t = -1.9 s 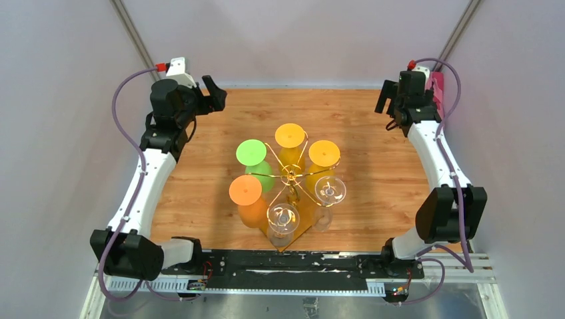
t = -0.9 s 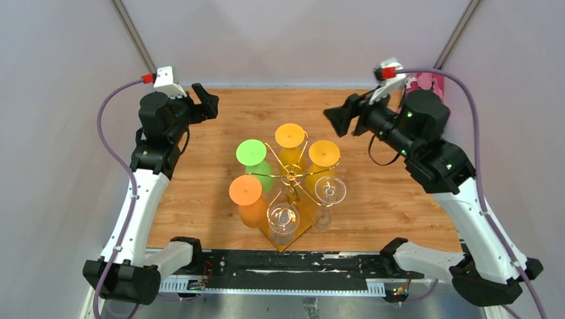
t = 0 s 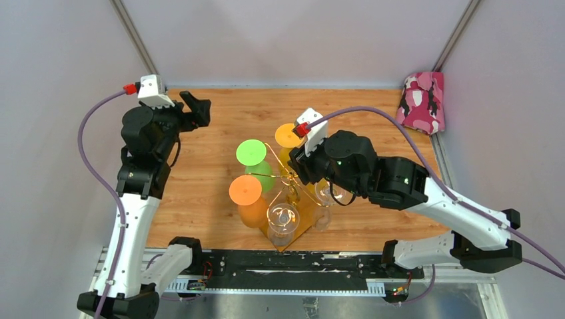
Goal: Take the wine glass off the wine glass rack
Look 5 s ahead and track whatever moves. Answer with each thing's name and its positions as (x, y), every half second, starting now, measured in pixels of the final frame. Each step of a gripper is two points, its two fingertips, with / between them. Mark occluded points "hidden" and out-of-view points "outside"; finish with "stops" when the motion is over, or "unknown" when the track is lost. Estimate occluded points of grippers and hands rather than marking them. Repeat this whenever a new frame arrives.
gold wire rack with wooden base: (290, 195) (290, 195) (289, 194) (288, 192) (292, 187) stops
orange wine glass: (249, 201) (249, 201) (248, 200) (247, 197) (254, 188) stops
green wine glass: (256, 166) (256, 166) (255, 165) (255, 162) (262, 155) stops
yellow wine glass: (290, 151) (290, 151) (290, 150) (290, 148) (296, 141) stops
yellow wine glass: (322, 167) (322, 167) (321, 165) (321, 163) (327, 157) (326, 151) stops
clear wine glass: (282, 225) (282, 225) (282, 223) (280, 221) (287, 211) (291, 208) stops
robot's right gripper: (288, 161)/(298, 151) (286, 171)/(295, 162) (289, 170)/(291, 168) (287, 166)/(289, 164) (296, 157)/(298, 155) (294, 154)/(296, 152) (300, 139)/(300, 139) (291, 151)/(301, 144) (293, 155)/(296, 153) stops

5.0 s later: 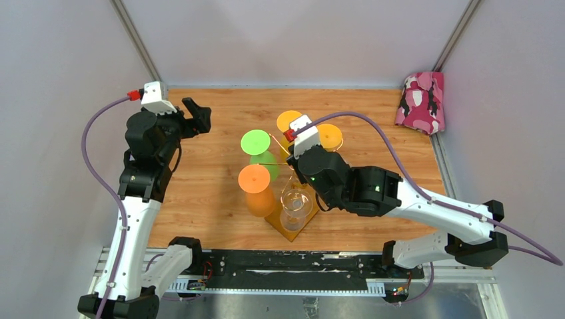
gold wire rack with wooden base: (296, 185) (296, 184) (297, 179) (299, 167) (297, 154) (294, 142) (295, 127) (297, 118) stops
orange wine glass: (258, 190) (258, 189) (260, 185) (262, 171) (262, 158) (258, 143) (261, 126) (263, 114) stops
green wine glass: (260, 156) (260, 155) (260, 151) (263, 139) (262, 127) (260, 114) (264, 98) (267, 88) stops
yellow wine glass: (292, 138) (291, 137) (290, 131) (292, 120) (290, 109) (287, 97) (289, 84) (293, 75) stops
yellow wine glass: (327, 151) (325, 148) (325, 142) (324, 130) (321, 121) (317, 110) (318, 96) (320, 86) stops
clear wine glass: (295, 210) (295, 211) (297, 204) (299, 188) (297, 172) (294, 156) (293, 139) (293, 131) stops
clear wine glass: hidden hidden hidden (331, 159) (328, 149) (325, 137) (326, 122) (327, 111) stops
robot's left gripper: (183, 112)/(209, 108) (184, 112)/(209, 108) (184, 112)/(210, 108) (186, 111)/(211, 107) (187, 110)/(212, 106) (187, 110)/(212, 105) (187, 110)/(212, 105) (188, 109)/(213, 105) (191, 107)/(215, 102) (224, 104)/(238, 100) (243, 103)/(248, 97)
robot's right gripper: (296, 152)/(296, 152) (296, 150)/(296, 150) (296, 144)/(296, 144) (297, 131)/(297, 131) (296, 118)/(296, 118) (292, 105)/(292, 105) (294, 88)/(294, 88) (296, 78)/(296, 78) (286, 70)/(302, 64) (308, 71)/(324, 64) (332, 80)/(346, 76)

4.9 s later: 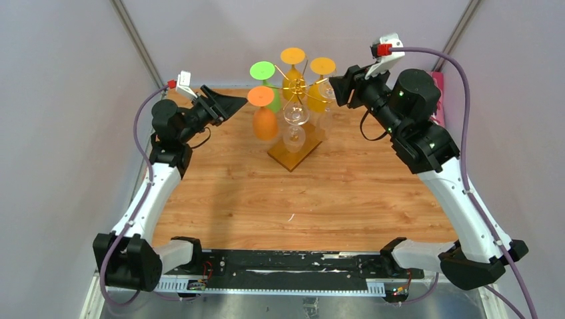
orange wine glass: (263, 113) (263, 113) (263, 113) (262, 106) (261, 99) (260, 93) (263, 95) (267, 100) (268, 104) (279, 101) (277, 106)
green wine glass: (267, 87) (267, 87) (267, 87) (269, 86) (273, 85) (276, 84) (280, 85) (278, 83) (281, 86) (283, 88) (283, 92)
robot's left gripper: (240, 103)/(246, 99) (244, 101)/(249, 96) (255, 102)/(257, 98) (254, 98)/(256, 95) (254, 99)/(255, 97) (254, 99)/(254, 99) (257, 99)/(257, 98) (256, 99)/(256, 98) (257, 101)/(257, 100) (268, 95)/(268, 95) (266, 106)/(265, 106)
robot's right gripper: (331, 77)/(346, 72) (336, 81)/(344, 78) (340, 81)/(346, 79) (341, 80)/(344, 79) (339, 80)/(342, 80) (338, 81)/(342, 80) (337, 81)/(342, 80) (331, 83)/(336, 82) stops

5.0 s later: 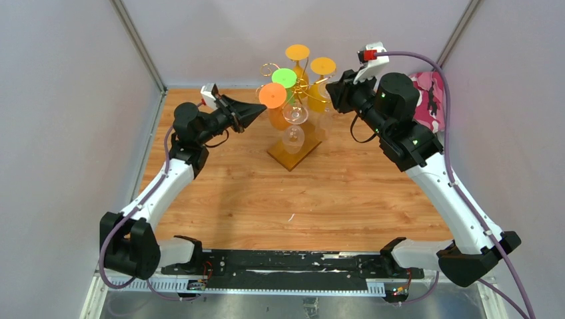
orange wine glass: (277, 106) (258, 114) (246, 105) (266, 90) (286, 101) (292, 113) (300, 112) (318, 106) (375, 67) (385, 79) (383, 109)
robot's left gripper: (265, 106)/(265, 106) (252, 121)/(252, 121) (226, 113)/(227, 113) (249, 105)/(249, 105) (253, 130)/(252, 131) (253, 141)/(253, 141) (252, 136)/(252, 136) (267, 105)/(255, 117) (250, 53)/(251, 54) (207, 85)/(213, 83) (204, 98)/(209, 97)
robot's right gripper: (328, 84)/(332, 83) (322, 87)/(326, 86) (312, 100)/(323, 95) (320, 112)/(330, 99) (339, 98)/(344, 84) (328, 107)/(323, 96) (317, 118)/(316, 117) (328, 121)/(328, 121) (382, 74)/(382, 74) (371, 81)/(371, 81) (373, 104)/(373, 104)

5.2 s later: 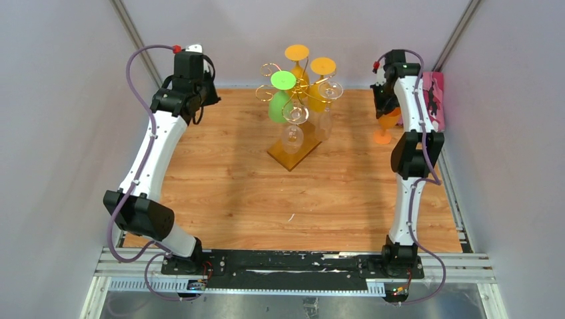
robot's left gripper: (210, 95)/(214, 94) (215, 91)/(220, 90) (218, 90)/(225, 89) (222, 64)/(229, 62) (248, 77)/(250, 73) (259, 75)/(260, 72) (262, 82)/(263, 78) (272, 88)/(273, 84) (274, 80)/(275, 76) (276, 82)/(277, 79) (276, 84)/(277, 83)
robot's right gripper: (378, 117)/(378, 117) (376, 121)/(381, 120) (377, 112)/(388, 111) (384, 102)/(396, 101) (389, 93)/(401, 92) (388, 94)/(399, 94) (390, 90)/(401, 89) stops

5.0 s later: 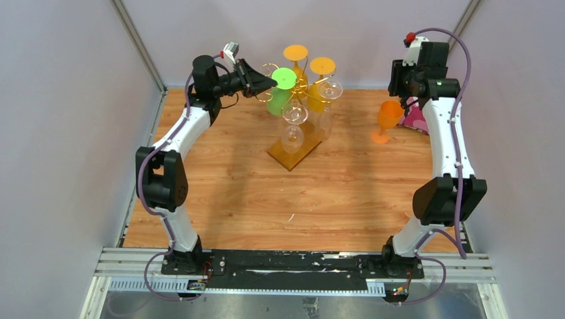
green wine glass: (281, 92) (277, 91) (269, 90) (263, 87) (254, 78) (242, 51) (240, 30) (280, 60) (306, 100) (312, 103) (320, 104)
robot's left gripper: (276, 84)/(277, 83) (275, 83)/(276, 82) (268, 76)/(268, 74) (260, 83)/(260, 82) (244, 80)/(244, 80) (223, 66)/(224, 65) (228, 47)/(229, 47) (250, 95)/(250, 96) (268, 129)/(267, 130) (268, 129)/(268, 130) (275, 118)/(275, 119)
robot's right gripper: (389, 88)/(399, 88) (387, 88)/(397, 88) (386, 86)/(395, 86) (384, 86)/(394, 86) (383, 86)/(393, 86) (382, 87)/(391, 86) (379, 80)/(389, 79) (358, 83)/(364, 71) (356, 76)/(354, 62) (340, 102)/(334, 85) (326, 118)/(324, 114)

